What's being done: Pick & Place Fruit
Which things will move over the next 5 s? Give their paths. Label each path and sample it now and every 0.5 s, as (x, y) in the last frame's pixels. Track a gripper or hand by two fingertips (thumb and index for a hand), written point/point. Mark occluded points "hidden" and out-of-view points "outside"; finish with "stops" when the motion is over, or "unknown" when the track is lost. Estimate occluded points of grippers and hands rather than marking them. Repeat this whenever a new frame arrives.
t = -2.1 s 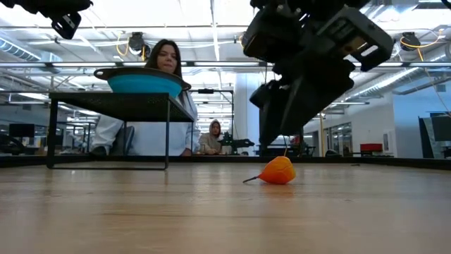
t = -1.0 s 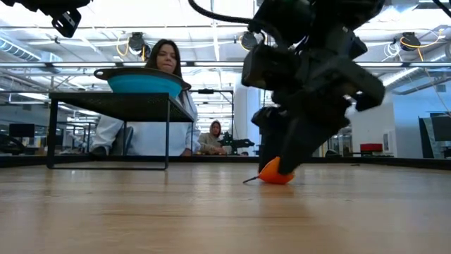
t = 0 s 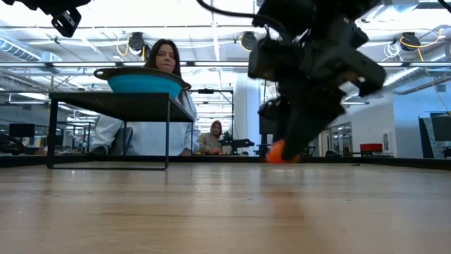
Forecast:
orange toy fruit: (283, 152) hidden hidden hidden hidden hidden hidden hidden hidden hidden (199, 1)
robot's left gripper: outside (92, 0)/outside outside outside outside outside outside (167, 6)/outside (180, 6)/outside (192, 4)/outside (202, 2)/outside
robot's right gripper: (282, 159)/(274, 161) (249, 69)/(245, 75) outside outside outside outside outside outside outside outside outside

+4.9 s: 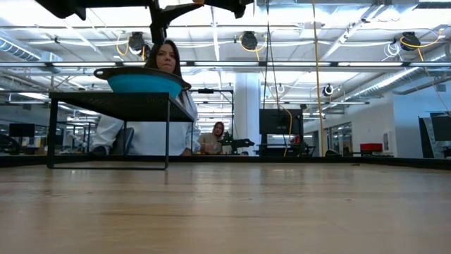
orange toy fruit: (199, 1) (199, 0) (199, 1) (184, 1) (171, 2) (165, 3) (162, 7) (159, 22) (153, 42) (145, 63) hidden
robot's left gripper: (202, 1)/outside outside outside outside (173, 2)/outside (170, 5)/outside (166, 6)/outside (165, 21)/(168, 13) (158, 46)/(162, 42) (147, 67)/(152, 65) (141, 79)/(147, 78)
robot's right gripper: outside outside outside/(196, 0) (211, 7)/(212, 16) (240, 10)/(240, 15) outside outside outside outside stops

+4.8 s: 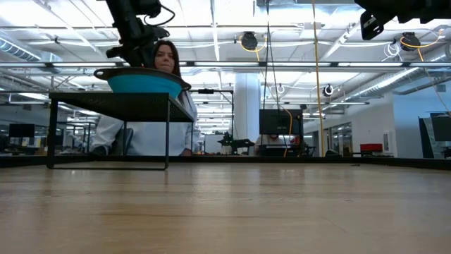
robot's left gripper: (145, 77)/(150, 75) (140, 80)/(146, 78) (140, 80)/(145, 78) (140, 80)/(145, 78) (138, 80)/(147, 78) (132, 48)/(140, 41) (118, 15)/(120, 3) (85, 42)/(87, 36) (68, 71)/(70, 72) (63, 82)/(65, 84) (66, 83)/(68, 85)

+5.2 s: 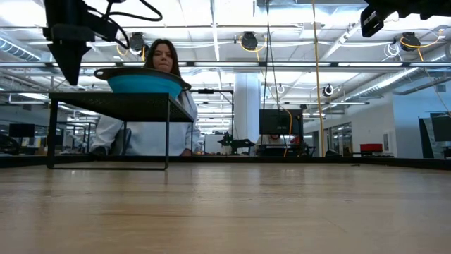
human hand on the right: (181, 155)/(187, 156) (181, 155)/(187, 156) (176, 155)/(183, 157) (152, 155)/(159, 157) (135, 155)/(142, 157) stops
robot's left gripper: (68, 83)/(70, 85) (71, 84)/(73, 85) (73, 87)/(75, 90) (65, 92)/(67, 95) (64, 93)/(65, 97) (66, 93)/(67, 98) (68, 94)/(69, 98) (79, 69)/(83, 68) (126, 26)/(129, 13) outside outside

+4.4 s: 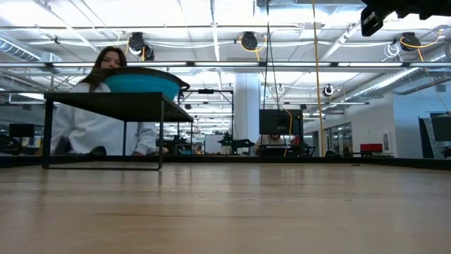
human hand on the left: outside outside outside (54, 121)/(57, 127) (55, 124)/(59, 128) (50, 120)/(54, 125) (54, 124)/(57, 129) (56, 126)/(59, 131) (57, 126)/(60, 131) (58, 125)/(62, 130) (64, 122)/(68, 128)
robot's left gripper: outside outside outside outside (104, 4)/(104, 4) (104, 32)/(104, 32) (106, 49)/(106, 49) (107, 55)/(107, 54) (106, 61)/(106, 61) stops
robot's right gripper: outside outside outside (353, 4)/(353, 4) (369, 21)/(369, 21) (370, 30)/(370, 30) (359, 52)/(359, 52) (350, 61)/(350, 61) (349, 75)/(349, 75) stops

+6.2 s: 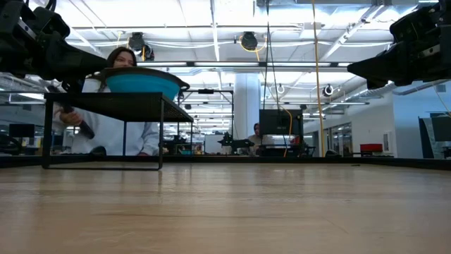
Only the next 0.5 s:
human hand on the left: (73, 110)/(80, 117) (97, 113)/(104, 119)
human hand on the right: (137, 155)/(144, 157) (153, 155)/(161, 157)

